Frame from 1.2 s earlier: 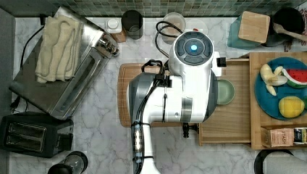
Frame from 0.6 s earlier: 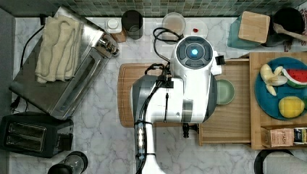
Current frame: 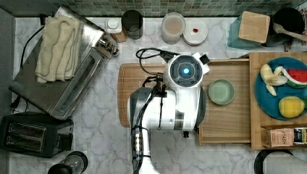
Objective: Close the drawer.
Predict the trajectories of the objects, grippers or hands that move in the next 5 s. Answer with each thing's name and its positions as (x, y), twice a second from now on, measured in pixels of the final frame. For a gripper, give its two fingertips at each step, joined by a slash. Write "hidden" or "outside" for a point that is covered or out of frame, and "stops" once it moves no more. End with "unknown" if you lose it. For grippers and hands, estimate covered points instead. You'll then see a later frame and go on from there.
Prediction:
wooden drawer with black handle: (223, 101) (223, 101) (223, 101) (223, 101) (223, 101) (223, 101) (226, 101) (237, 101) (254, 101) (269, 101) (270, 101)
small green bowl: (221, 92) (221, 92) (221, 92) (221, 92) (221, 92) (221, 92) (225, 92) (235, 91) (244, 91) hidden hidden
gripper: (175, 82)/(171, 81) (167, 89)/(163, 89) (159, 91)/(155, 91) (163, 88)/(159, 89) (165, 93)/(161, 94) (168, 97)/(164, 97) (181, 98)/(177, 98) (195, 98)/(192, 98) (212, 98)/(208, 98) (228, 97)/(224, 97) (231, 96)/(227, 97)

